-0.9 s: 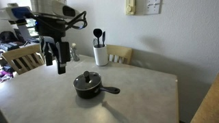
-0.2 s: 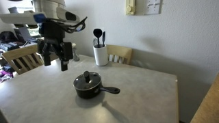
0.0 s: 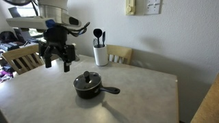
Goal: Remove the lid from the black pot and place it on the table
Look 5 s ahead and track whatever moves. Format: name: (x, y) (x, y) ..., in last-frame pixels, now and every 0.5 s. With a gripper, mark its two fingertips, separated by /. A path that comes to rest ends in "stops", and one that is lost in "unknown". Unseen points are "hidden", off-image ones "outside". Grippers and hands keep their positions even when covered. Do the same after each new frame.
gripper: (67, 71)/(50, 68) (71, 70)/(54, 68) (88, 70)/(70, 71) (88, 70)/(70, 71) (86, 67)/(69, 68) (89, 67)/(71, 70) (88, 70)/(71, 72) (90, 72)/(74, 75) (91, 75)/(77, 77) (90, 77)/(81, 79) (90, 77)/(84, 78)

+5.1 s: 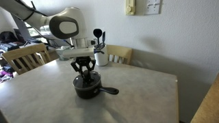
glass lid with black knob: (87, 80) (78, 76) (69, 72) (61, 70) (64, 74) (66, 75) (66, 76) (67, 76) stops
gripper: (90, 76)/(84, 77) (86, 71)/(80, 71) (71, 69)/(65, 68) (64, 68)/(59, 67) (65, 73)/(63, 72) (67, 74)/(65, 72) (66, 74)/(64, 72) (68, 74)/(66, 72) stops

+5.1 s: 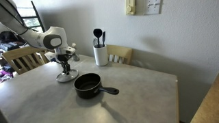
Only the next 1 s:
gripper: (68, 74)/(66, 72) (68, 76)/(64, 72) (66, 69)/(58, 67)

